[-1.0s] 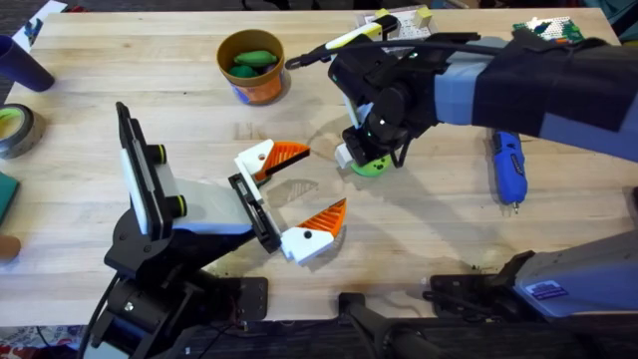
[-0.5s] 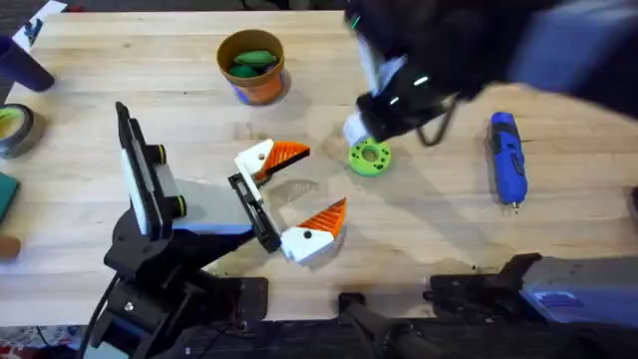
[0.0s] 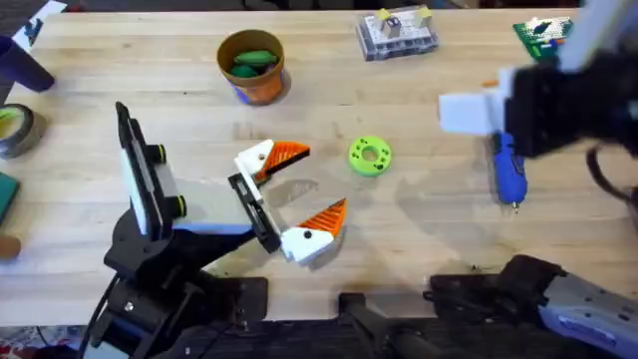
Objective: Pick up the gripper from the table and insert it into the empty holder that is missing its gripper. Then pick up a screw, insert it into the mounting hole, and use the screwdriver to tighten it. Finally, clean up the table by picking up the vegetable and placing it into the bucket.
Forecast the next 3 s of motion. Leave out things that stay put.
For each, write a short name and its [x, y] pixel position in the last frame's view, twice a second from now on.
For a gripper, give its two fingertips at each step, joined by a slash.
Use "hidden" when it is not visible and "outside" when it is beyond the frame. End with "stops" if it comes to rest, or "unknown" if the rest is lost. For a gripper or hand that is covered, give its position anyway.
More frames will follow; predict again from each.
right gripper: [482, 86]/[484, 72] [418, 157]/[418, 142] [380, 165]/[377, 150] [375, 166]/[372, 153] [377, 164]/[374, 153] stops

